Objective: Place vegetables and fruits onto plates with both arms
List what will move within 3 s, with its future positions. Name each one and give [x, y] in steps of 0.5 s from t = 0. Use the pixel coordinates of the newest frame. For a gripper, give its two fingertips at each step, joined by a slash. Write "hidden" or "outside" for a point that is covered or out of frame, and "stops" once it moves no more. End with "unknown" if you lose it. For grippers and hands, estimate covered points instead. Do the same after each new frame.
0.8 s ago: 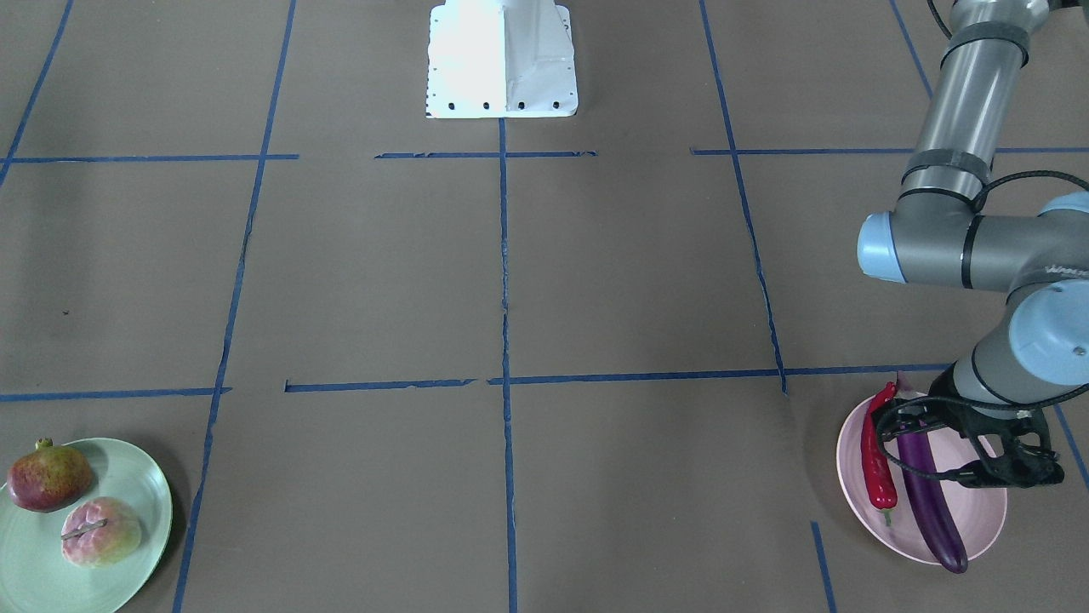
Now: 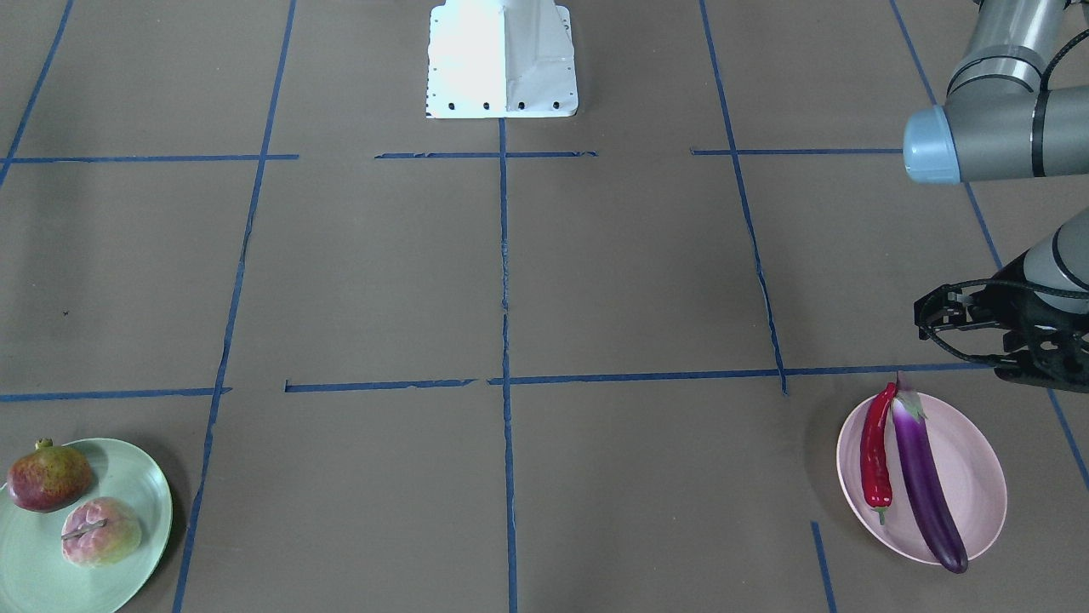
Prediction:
robot's left gripper: [1003, 343]/[924, 332] [1020, 323]/[943, 313] outside/[1041, 247] outside outside stops

